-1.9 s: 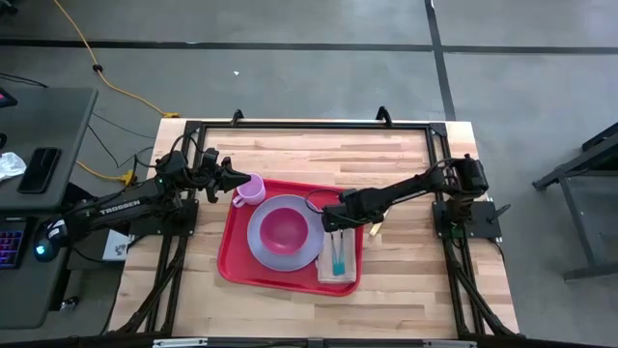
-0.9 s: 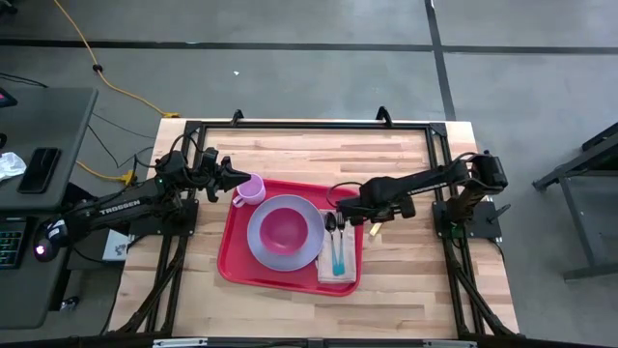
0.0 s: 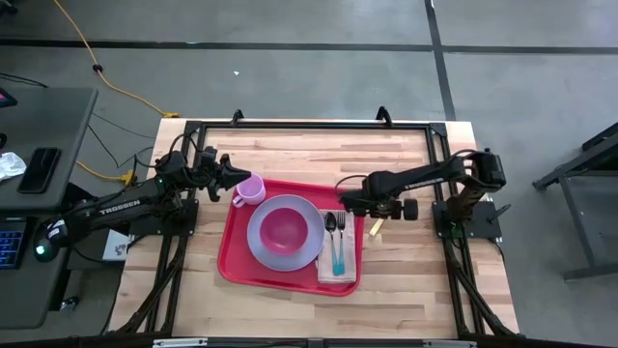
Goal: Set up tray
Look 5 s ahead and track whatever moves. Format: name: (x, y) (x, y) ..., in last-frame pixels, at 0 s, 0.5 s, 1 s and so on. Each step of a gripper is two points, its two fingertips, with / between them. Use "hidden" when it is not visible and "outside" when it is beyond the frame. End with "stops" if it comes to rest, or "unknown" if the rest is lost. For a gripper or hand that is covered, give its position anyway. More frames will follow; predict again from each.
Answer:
knife with pale yellow handle: (387, 210) (387, 210) (386, 209) (386, 209) (386, 209) (389, 210) (385, 212) (372, 217) (354, 230) (349, 240) (349, 241)
robot's left gripper: (251, 173)/(251, 175) (251, 171)/(251, 173) (251, 170)/(251, 172) (251, 170)/(251, 172) (252, 172)/(251, 174) (252, 173)/(252, 175) (252, 183)/(251, 185) (251, 191)/(251, 194) stops
robot's right gripper: (384, 215)/(391, 215) (381, 213)/(388, 214) (379, 214)/(386, 216) (380, 215)/(386, 216) (383, 216)/(384, 216) (387, 214)/(387, 214) (385, 216)/(386, 216) (368, 223)/(369, 223) (353, 234)/(354, 234) (347, 242)/(348, 243) (347, 244)/(347, 245)

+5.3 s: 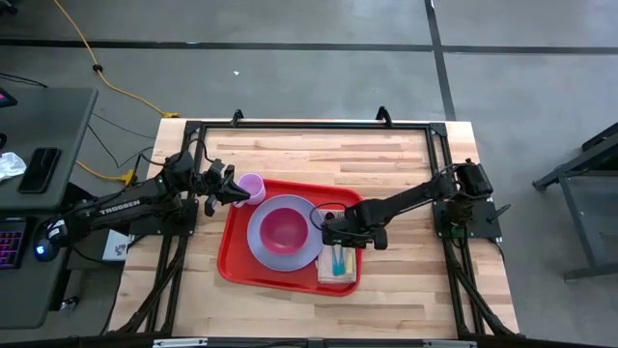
robot's left gripper: (250, 196)/(249, 198) (250, 195)/(249, 198) (250, 195)/(249, 198) (250, 195)/(249, 198) (250, 195)/(249, 198) (244, 201)/(242, 204) (233, 199)/(229, 202) (223, 196)/(219, 199) (212, 197)/(209, 201) (225, 198)/(223, 202) (230, 200)/(228, 204)
robot's right gripper: (347, 246)/(348, 247) (349, 247)/(350, 247) (349, 249)/(350, 249) (346, 249)/(350, 249) (345, 250)/(352, 250) (354, 220)/(360, 219) (375, 185)/(381, 183) (396, 171)/(402, 166) (405, 170)/(410, 165) (398, 184)/(402, 181) (388, 199)/(389, 196)

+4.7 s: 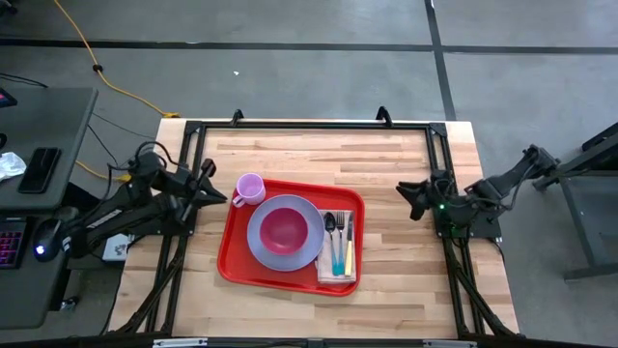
robot's left gripper: (227, 198)/(225, 202) (233, 203)/(231, 206) (237, 200)/(235, 204) (246, 189)/(245, 192) (246, 208)/(246, 211) (244, 208)/(243, 212) (244, 211)/(243, 215) stops
robot's right gripper: (395, 188)/(398, 185) (386, 202)/(386, 198) (385, 189)/(386, 185) (386, 188)/(386, 183) (386, 186)/(387, 182) (387, 183)/(388, 179) (387, 185)/(388, 180) stops

